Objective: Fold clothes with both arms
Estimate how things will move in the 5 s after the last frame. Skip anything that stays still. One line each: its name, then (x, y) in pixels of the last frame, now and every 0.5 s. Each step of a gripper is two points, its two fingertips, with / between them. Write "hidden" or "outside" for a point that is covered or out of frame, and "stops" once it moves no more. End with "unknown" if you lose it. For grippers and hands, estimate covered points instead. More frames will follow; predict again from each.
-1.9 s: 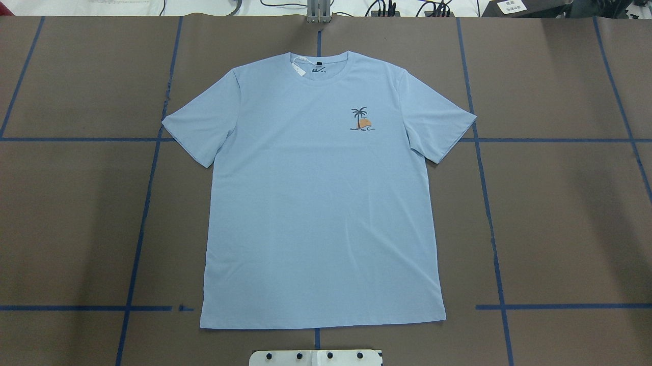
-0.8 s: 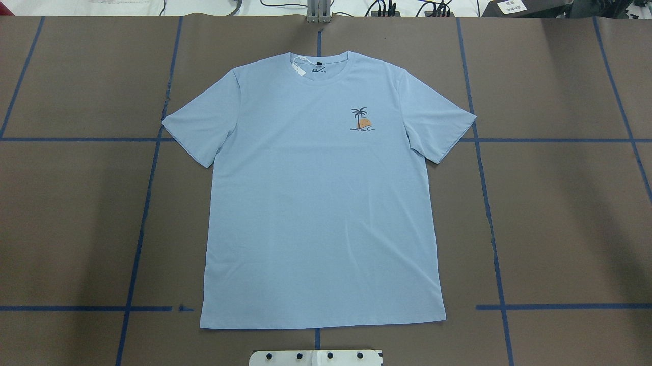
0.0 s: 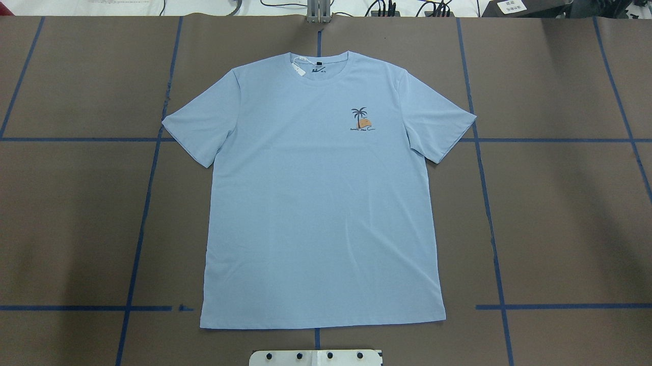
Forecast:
robot's right gripper: outside outside (644, 100)/outside (557, 74)/(592, 71) (471, 92)/(499, 92) (462, 111)/(480, 111) (463, 116)/(479, 116) (469, 116)/(469, 116) (453, 104)/(453, 104) (431, 101)/(432, 101) (396, 109)/(397, 109)

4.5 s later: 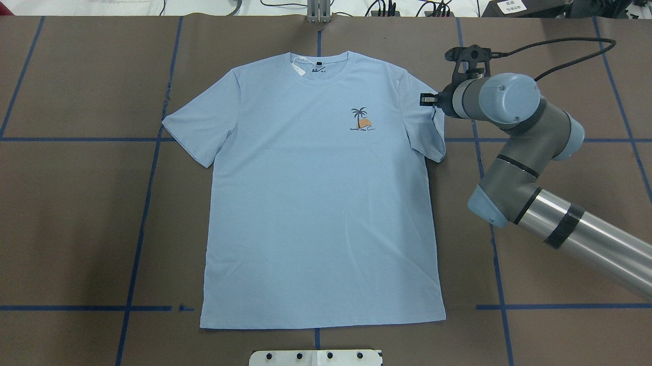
robot's left gripper: outside outside outside outside outside outside outside outside outside (79, 76)/(112, 79) (142, 101)/(161, 98)
robot's right gripper: (431, 101)/(431, 101) (396, 109)/(397, 109) (384, 115)/(385, 115) (381, 115)/(381, 115) (379, 113)/(379, 113) (378, 110)/(379, 110) (366, 94)/(393, 100) (403, 63)/(441, 64) (486, 35)/(523, 33) (557, 34)/(593, 32) (566, 37)/(601, 35)

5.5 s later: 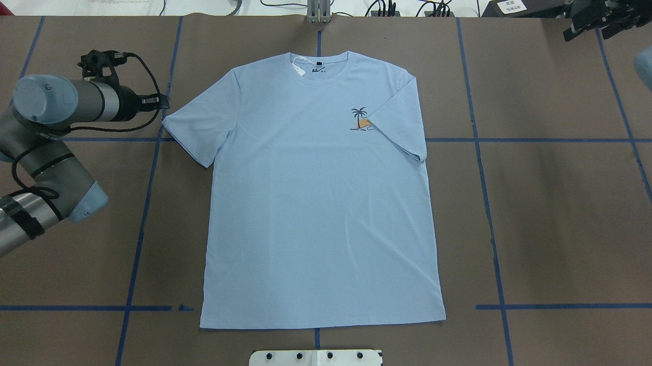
robot's left gripper: (150, 108)/(168, 105) (155, 114)/(173, 111) (161, 120)/(177, 119) (168, 120)/(172, 119) (184, 109)/(184, 109) (228, 120)/(228, 120) (250, 123)/(250, 123) (255, 117)/(255, 117) (263, 113)/(264, 112) (249, 116)/(267, 114) (219, 129)/(256, 127)
robot's right gripper: (566, 38)/(602, 35) (567, 38)/(602, 36) (567, 38)/(602, 36) (566, 37)/(602, 35) (566, 37)/(602, 35) (566, 37)/(601, 35) (566, 37)/(601, 35) (565, 38)/(601, 36) (566, 39)/(602, 37) (567, 43)/(603, 42) (525, 76)/(561, 81)

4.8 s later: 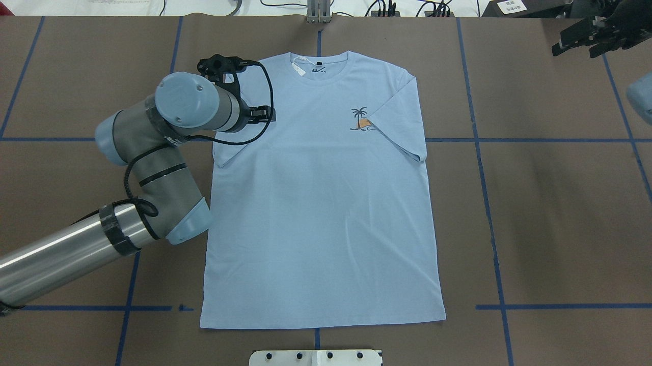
robot's left gripper: (232, 121)/(266, 119) (201, 144)/(240, 143) (178, 209)/(216, 206) (197, 270)/(221, 263) (199, 318)/(221, 313) (199, 331)/(220, 326) (199, 331)/(218, 327) (202, 329)/(217, 325) (200, 326)/(212, 323) (206, 325)/(207, 325) (213, 325)/(213, 325)
robot's right gripper: (551, 55)/(586, 56) (505, 119)/(541, 127) (460, 208)/(497, 219) (435, 265)/(466, 279) (433, 274)/(463, 287) stops

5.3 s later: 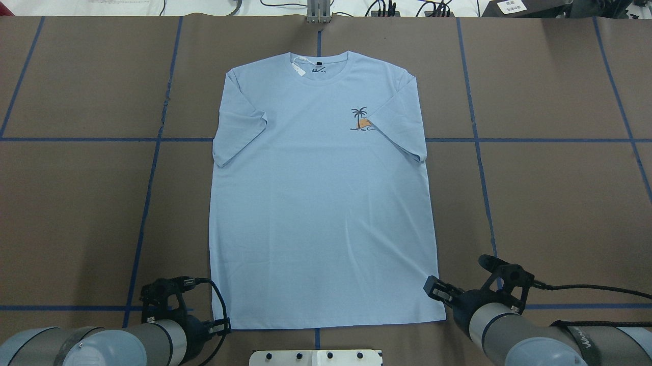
light blue T-shirt: (322, 196) (322, 196) (322, 196) (322, 196) (323, 196) (324, 204) (326, 217) (324, 230) (321, 190) (320, 169) (320, 163)
robot's left gripper: (220, 325)/(220, 325) (223, 325)/(223, 325) (223, 325)/(223, 325) (222, 325)/(223, 325) (223, 326)/(223, 326) (224, 327)/(224, 326) (219, 337)/(220, 337) (184, 338)/(184, 338) (181, 253)/(182, 253) (176, 177)/(176, 177) (192, 141)/(192, 141)
robot's right gripper: (431, 281)/(457, 292) (429, 293)/(454, 303) (429, 302)/(450, 309) (430, 306)/(450, 313) (433, 306)/(448, 311) (440, 308)/(440, 308) (447, 310)/(448, 311) (478, 306)/(479, 307) (473, 252)/(474, 252) (448, 178)/(449, 178) (441, 132)/(441, 132)

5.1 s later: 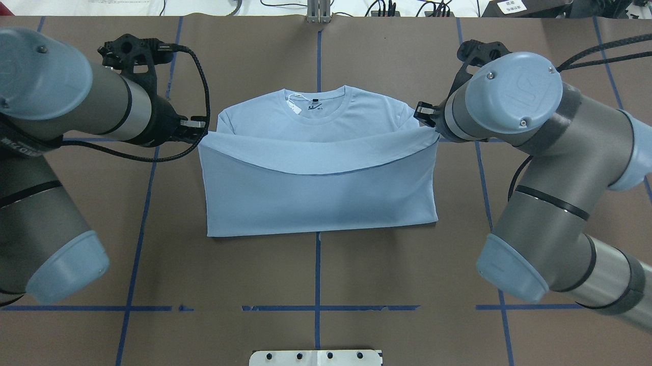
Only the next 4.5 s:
robot's left gripper: (193, 138)/(193, 138) (199, 117)/(199, 117) (216, 106)/(216, 106) (220, 109)/(220, 109) (215, 110)/(223, 110) (201, 147)/(233, 150) (203, 195)/(237, 198) (212, 207)/(232, 208) (207, 211)/(227, 212) (209, 218)/(225, 220)
robot's right gripper: (440, 129)/(441, 129) (434, 104)/(435, 104) (420, 108)/(421, 108) (420, 115)/(421, 115) (412, 114)/(426, 118) (401, 108)/(437, 113) stops

